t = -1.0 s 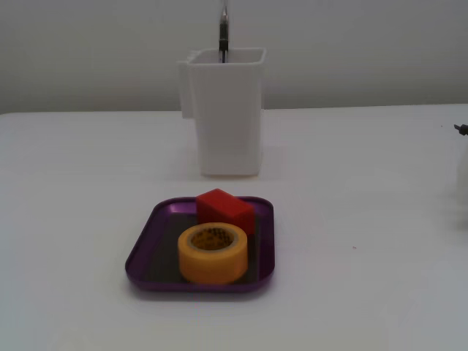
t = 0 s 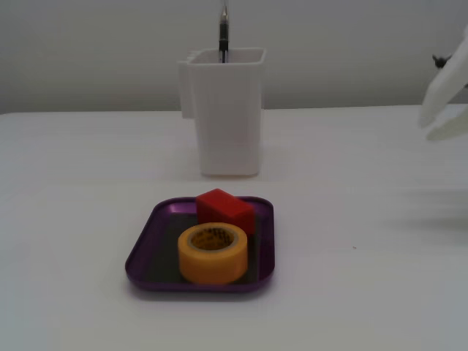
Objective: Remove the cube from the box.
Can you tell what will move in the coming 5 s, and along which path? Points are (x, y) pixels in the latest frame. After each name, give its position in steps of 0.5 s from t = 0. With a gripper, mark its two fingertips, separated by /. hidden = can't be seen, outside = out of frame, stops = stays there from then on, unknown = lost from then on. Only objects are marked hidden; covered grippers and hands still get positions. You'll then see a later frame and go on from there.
red block: (225, 214) (225, 214) (225, 214) (225, 214) (224, 214) (221, 213) (226, 213) (240, 215) (244, 159) (282, 70) (362, 116)
white robot gripper: (422, 126)/(427, 138) (343, 110)/(385, 128) (213, 149)/(273, 163) (190, 188)/(249, 191) (188, 195)/(248, 196) (183, 203)/(245, 204) (189, 213)/(251, 213) (210, 227)/(263, 226) (220, 169)/(264, 173) (256, 79)/(304, 88) (338, 126)/(383, 130)

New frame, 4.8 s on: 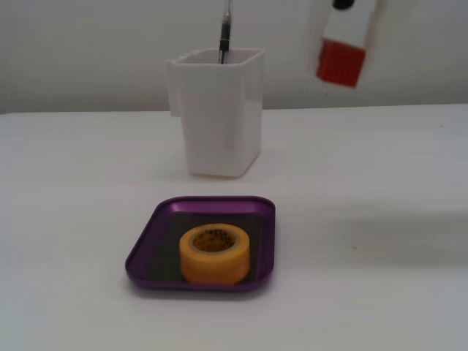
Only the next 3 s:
red block: (341, 63) (395, 196) (401, 213) (376, 214) stops
white robot gripper: (317, 72)/(363, 78) (369, 208)/(413, 208) (377, 228)/(423, 224) (338, 152)/(400, 162) outside outside (448, 200)/(455, 214)

